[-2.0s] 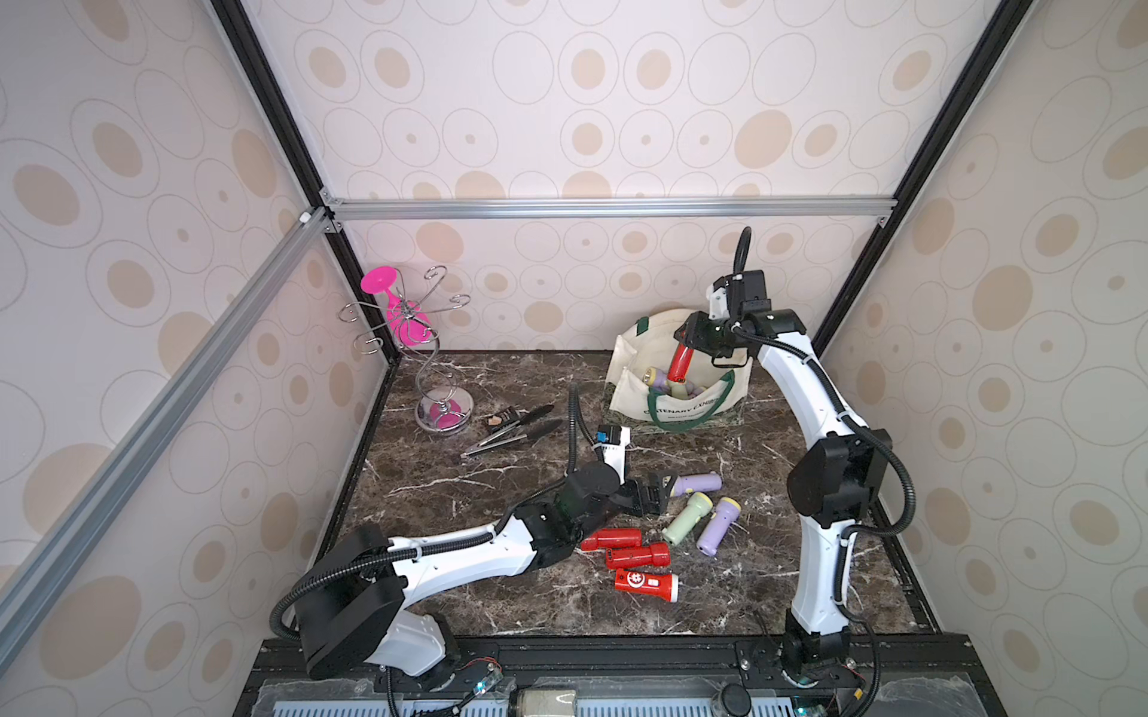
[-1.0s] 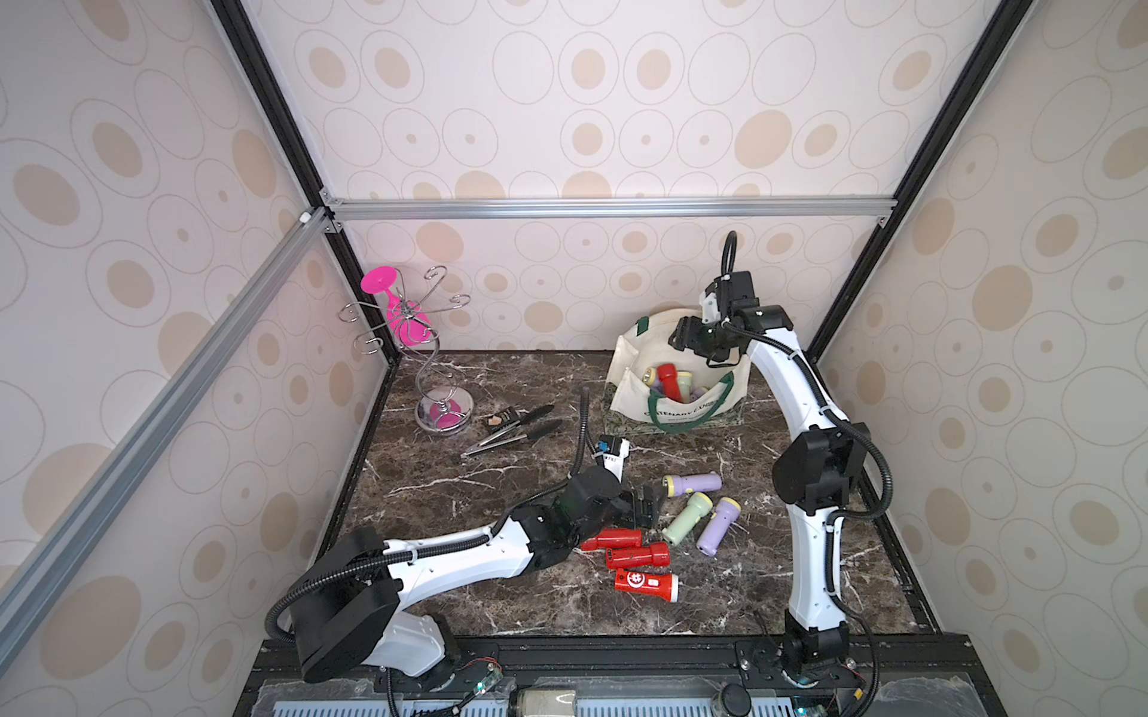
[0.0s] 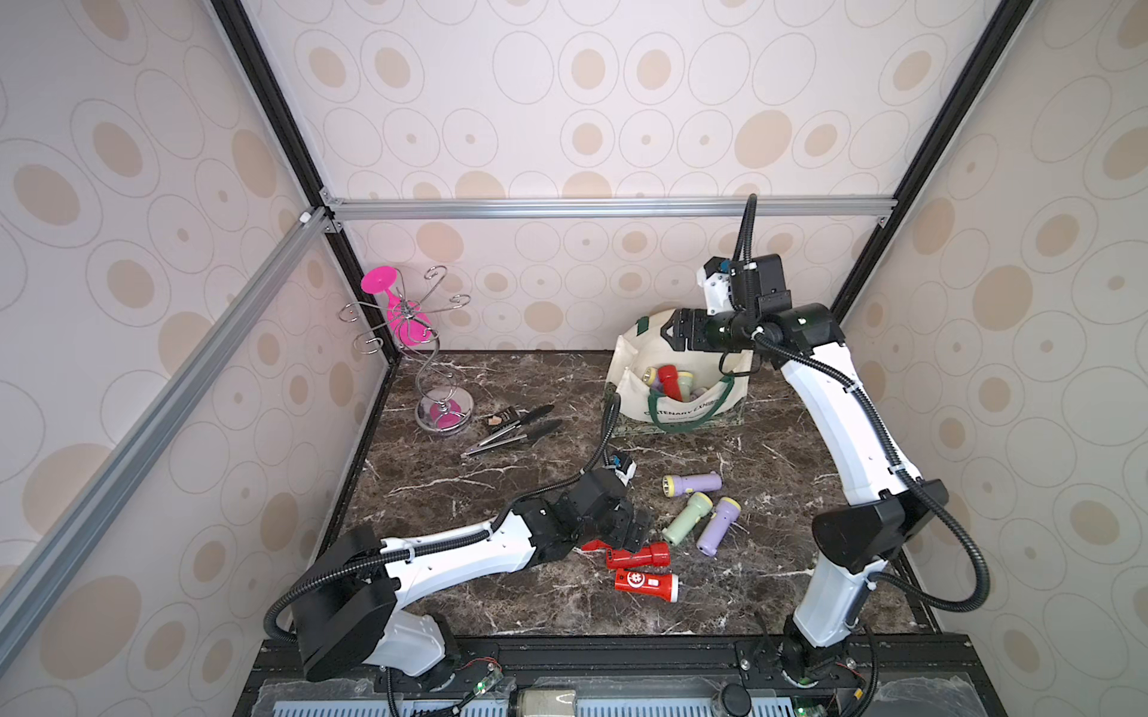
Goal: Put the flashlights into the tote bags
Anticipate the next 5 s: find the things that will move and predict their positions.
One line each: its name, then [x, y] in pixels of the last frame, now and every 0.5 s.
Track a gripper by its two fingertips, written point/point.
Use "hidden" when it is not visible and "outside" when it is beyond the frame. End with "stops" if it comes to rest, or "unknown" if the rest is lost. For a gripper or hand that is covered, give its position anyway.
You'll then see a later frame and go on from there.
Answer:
red flashlight: [612, 538] hidden hidden hidden [615, 541] [613, 531] [610, 518] hidden hidden hidden [628, 472]
robot's left gripper: [611, 507]/[652, 523] [606, 517]/[645, 535] [603, 529]/[639, 549] [600, 526]/[634, 547] [599, 525]/[626, 544] [601, 514]/[615, 520] [597, 505]/[623, 513] [586, 516]/[615, 523] [591, 524]/[613, 529] [594, 523]/[612, 527] [615, 490]/[633, 490]
robot's right gripper: [662, 332]/[696, 333] [667, 399]/[707, 398] [681, 455]/[720, 455] [685, 471]/[724, 472] [682, 470]/[721, 471] [682, 469]/[720, 471] [682, 469]/[719, 471] [681, 469]/[718, 471] [680, 469]/[716, 471] [678, 470]/[713, 472] [662, 460]/[694, 463]

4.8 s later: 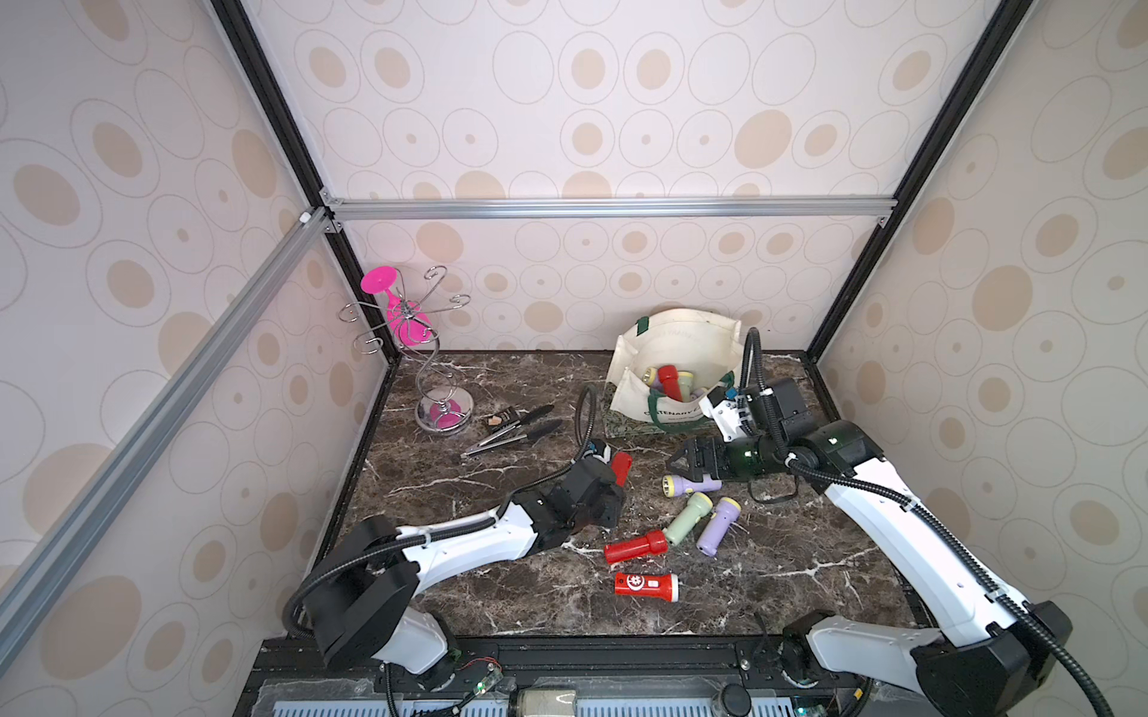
red flashlight: [615, 477] [648, 464] [654, 463] [655, 462] [663, 438] [669, 384] [669, 362] [660, 366] [655, 372] hidden hidden
robot's left gripper: [605, 497]/[623, 499] [642, 483]/[658, 485] [654, 477]/[670, 479] [653, 474]/[669, 476] [640, 473]/[671, 476] [620, 474]/[655, 478] [609, 481]/[645, 487] [601, 488]/[638, 495] [598, 487]/[635, 494] [601, 496]/[638, 507] [617, 518]/[650, 537]
robot's right gripper: [668, 465]/[701, 467] [648, 448]/[676, 454] [642, 440]/[662, 447] [645, 442]/[653, 446] [652, 426]/[662, 428] [660, 364]/[673, 365] [665, 330]/[679, 331] [653, 344]/[666, 344] [647, 351]/[662, 353] [648, 333]/[676, 336] [651, 323]/[692, 327]

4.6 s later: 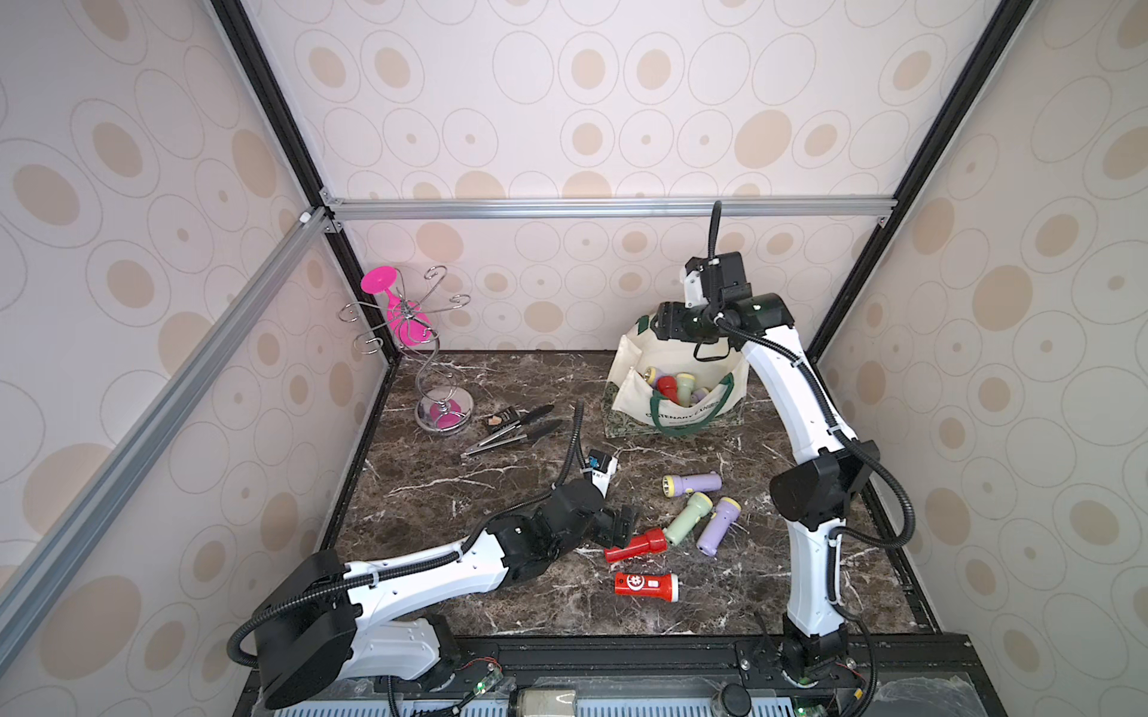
red flashlight: [637, 547] [637, 547] [637, 547] [637, 545] [638, 538] [637, 529] [648, 502] [657, 489] [661, 487] [664, 484] [669, 465]
robot's left gripper: [604, 499]/[641, 511] [618, 521]/[650, 540] [613, 537]/[642, 557] [612, 545]/[636, 563] [620, 546]/[634, 557] [620, 544]/[633, 552] [638, 516]/[652, 522] [656, 501]/[668, 506] [658, 502]/[670, 507] [657, 502]/[671, 507] [639, 499]/[674, 510]
robot's right gripper: [651, 326]/[679, 329] [651, 336]/[692, 339] [667, 395]/[708, 396] [677, 433]/[717, 436] [676, 453]/[714, 456] [676, 467]/[710, 471] [667, 467]/[695, 470] [655, 466]/[684, 472] [653, 464]/[670, 469] [654, 465]/[667, 469] [663, 455]/[677, 456]

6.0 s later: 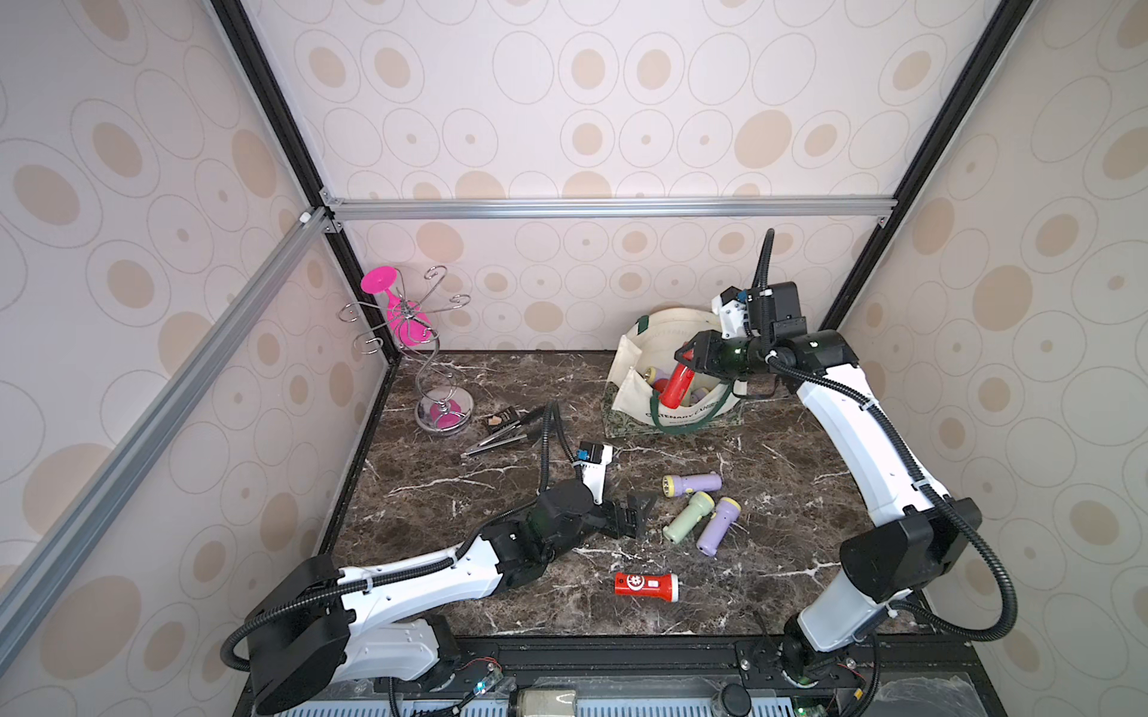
red and white flashlight: [648, 586] [648, 586] [648, 586] [648, 586] [648, 586] [648, 586] [648, 586] [648, 586] [650, 581] [652, 573] [645, 553]
robot's left gripper: [616, 488]/[656, 497] [606, 491]/[646, 500] [612, 496]/[652, 509] [619, 499]/[660, 517] [616, 507]/[656, 527] [618, 524]/[654, 549] [621, 547]/[655, 575] [623, 572]/[654, 605] [630, 579]/[653, 604] [637, 585]/[648, 597] [629, 564]/[642, 574]
robot's right gripper: [677, 356]/[693, 361] [680, 350]/[695, 358] [685, 344]/[699, 352] [678, 359]/[693, 365] [679, 344]/[703, 353] [680, 322]/[707, 331] [686, 340]/[725, 350] [699, 403]/[738, 412] [700, 440]/[739, 448] [699, 446]/[737, 454] [695, 454]/[730, 461]

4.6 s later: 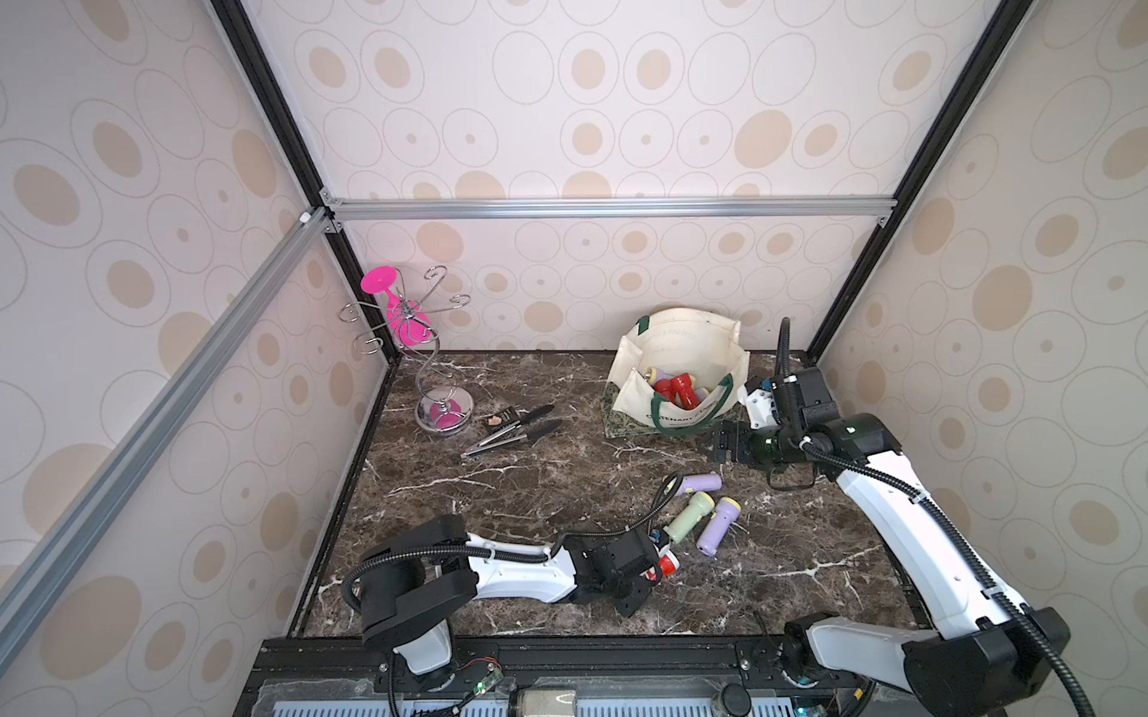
red and white flashlight: [653, 572] [644, 549] [640, 519] [637, 501] [637, 500] [641, 486] [656, 441] [673, 389] [684, 362] [680, 379] [684, 386]
robot's left gripper: [636, 584]/[648, 596] [630, 560]/[643, 569] [632, 524]/[646, 529] [632, 514]/[647, 519] [632, 512]/[646, 517] [618, 505]/[658, 517] [617, 505]/[660, 518] [621, 510]/[663, 523] [631, 507]/[674, 521] [638, 509]/[680, 524] [644, 509]/[685, 524]
robot's right gripper: [699, 446]/[736, 454] [691, 455]/[725, 461] [647, 467]/[671, 473] [630, 475]/[645, 478] [631, 475]/[641, 477] [635, 462]/[646, 462] [649, 394]/[663, 395] [666, 342]/[683, 346] [679, 337]/[696, 341] [672, 354]/[689, 357] [672, 359]/[691, 363]

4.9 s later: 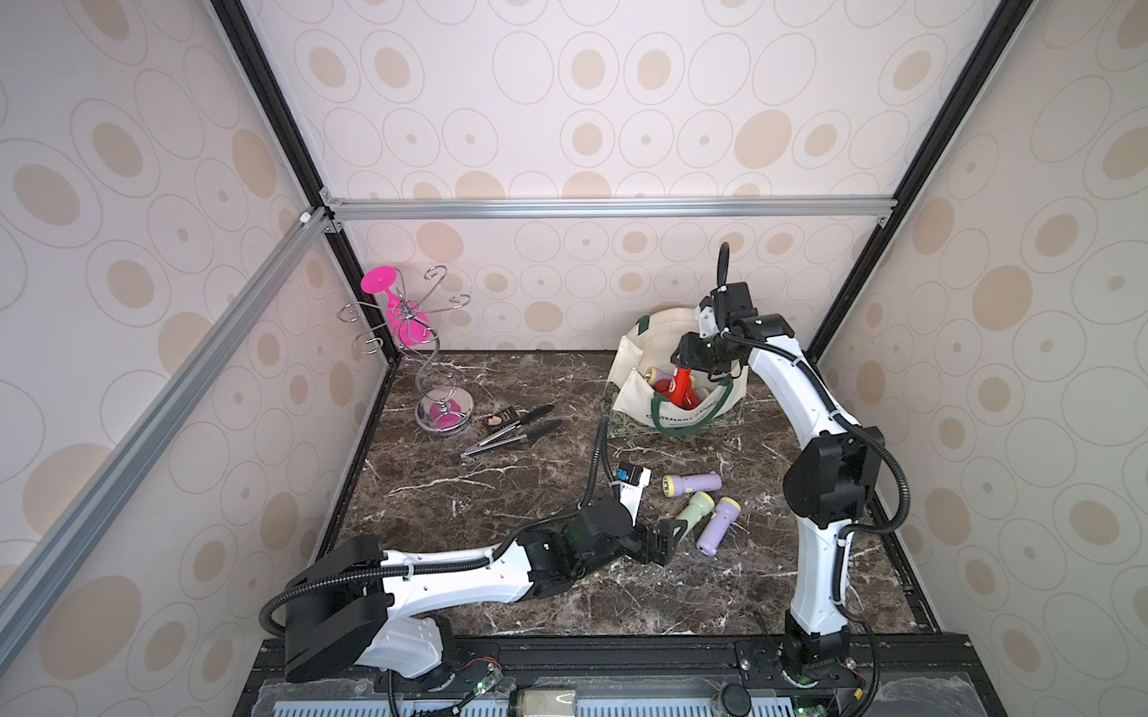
red and white flashlight: [680, 384] [699, 396] [703, 398] [703, 398] [703, 398] [703, 398] [703, 398] [703, 398] [703, 398] [703, 398] hidden
light green flashlight: [689, 518] [689, 518] [689, 518] [689, 518] [689, 518] [689, 518] [687, 516] [682, 514] [671, 520] [665, 498] [658, 476]
robot's left gripper: [643, 509]/[685, 524] [646, 512]/[687, 528] [659, 516]/[699, 532] [665, 516]/[702, 531] [662, 507]/[697, 519] [670, 510]/[699, 522] [673, 516]/[692, 525] [671, 520]/[689, 528] [663, 530]/[676, 536] [657, 516]/[671, 521] [651, 488]/[665, 491]
robot's right gripper: [673, 360]/[689, 363] [672, 343]/[702, 350] [678, 321]/[711, 327] [690, 370]/[724, 377] [703, 412]/[737, 417] [704, 434]/[738, 440] [703, 438]/[736, 444] [702, 436]/[735, 444] [702, 438]/[734, 445] [695, 439]/[724, 446] [667, 441]/[687, 449]

